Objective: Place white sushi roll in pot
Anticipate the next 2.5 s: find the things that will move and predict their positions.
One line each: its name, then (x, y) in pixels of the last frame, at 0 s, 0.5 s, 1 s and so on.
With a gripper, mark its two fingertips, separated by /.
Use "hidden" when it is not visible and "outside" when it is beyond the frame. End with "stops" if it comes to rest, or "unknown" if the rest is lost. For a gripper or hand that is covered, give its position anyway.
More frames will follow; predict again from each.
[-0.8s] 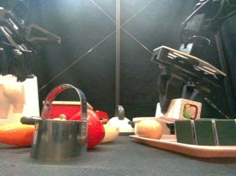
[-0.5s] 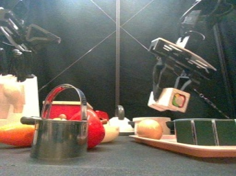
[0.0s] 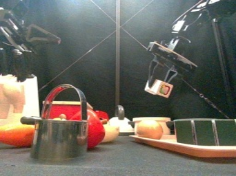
white sushi roll: (159, 89) (157, 100) (156, 110) (155, 115) hidden hidden
right gripper: (150, 88)/(163, 88) (148, 99)/(161, 99) (147, 110)/(159, 109) (147, 115)/(158, 114) (146, 116)/(158, 116) (145, 115)/(159, 117)

